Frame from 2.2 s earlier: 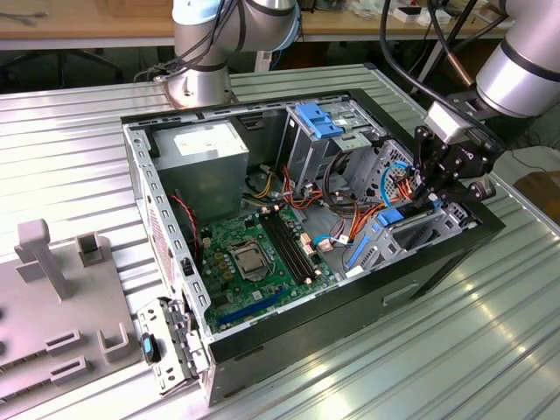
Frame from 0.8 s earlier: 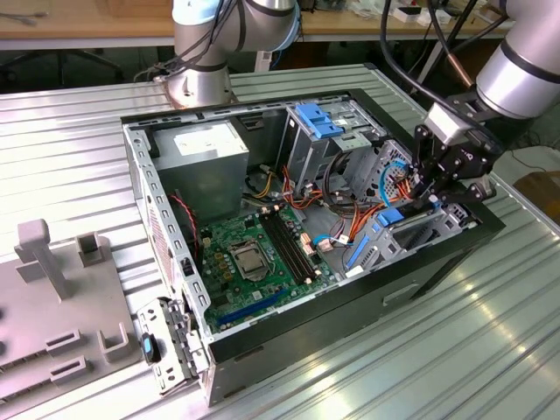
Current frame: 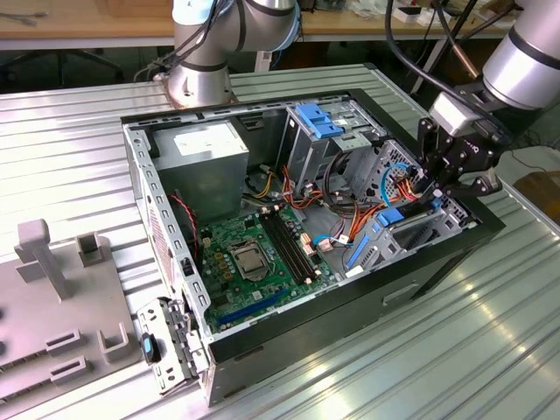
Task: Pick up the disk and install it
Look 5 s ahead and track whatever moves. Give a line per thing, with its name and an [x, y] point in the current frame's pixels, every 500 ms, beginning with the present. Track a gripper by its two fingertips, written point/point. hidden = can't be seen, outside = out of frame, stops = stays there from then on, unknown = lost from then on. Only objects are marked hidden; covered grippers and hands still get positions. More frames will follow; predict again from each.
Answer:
gripper: [421, 192]/[427, 200] [422, 191]/[428, 198] [425, 195]/[425, 195] [425, 194]/[425, 195] [425, 195]/[425, 195] [425, 194]/[425, 194] [428, 190]/[429, 190] [432, 184]/[433, 184] [435, 179]/[436, 179] [436, 174]/[439, 177] [432, 169]/[439, 177]

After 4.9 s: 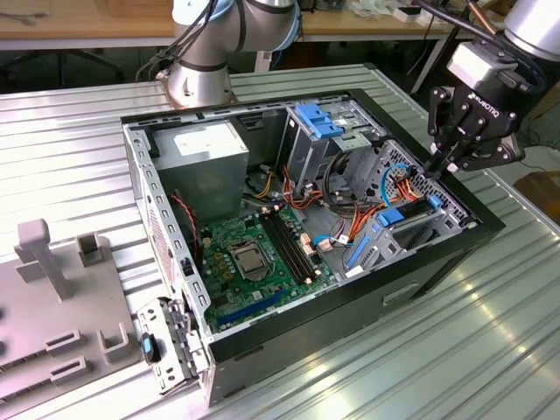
gripper: [432, 170]/[439, 178] [430, 167]/[437, 175] [425, 162]/[432, 170] [422, 159]/[432, 170] [416, 154]/[426, 164] [413, 156]/[422, 167] stops

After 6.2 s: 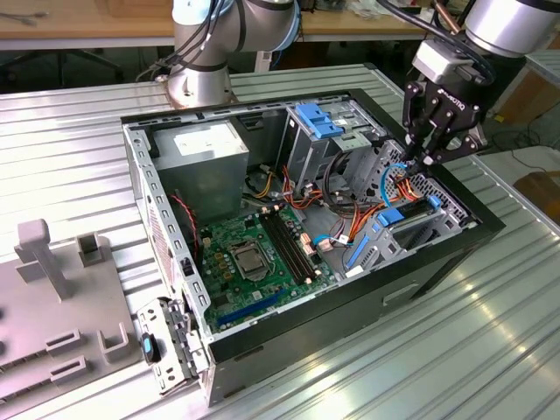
gripper: [408, 160]/[418, 171] [411, 164]/[415, 168] [412, 165]/[415, 168] [412, 165]/[415, 168] [412, 165]/[415, 168] [413, 166]/[415, 169] [418, 171]/[421, 174] [421, 177]/[424, 180] [425, 183]/[428, 187] [424, 186]/[427, 189] [423, 191]/[426, 195]

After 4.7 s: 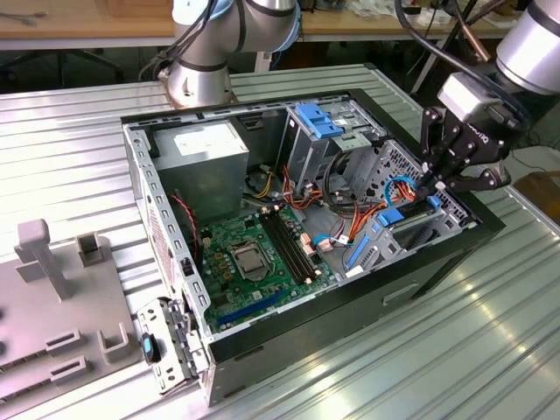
gripper: [425, 188]/[427, 191] [421, 193]/[424, 197] [420, 193]/[423, 197] [417, 192]/[420, 196] [415, 196]/[417, 200] stops

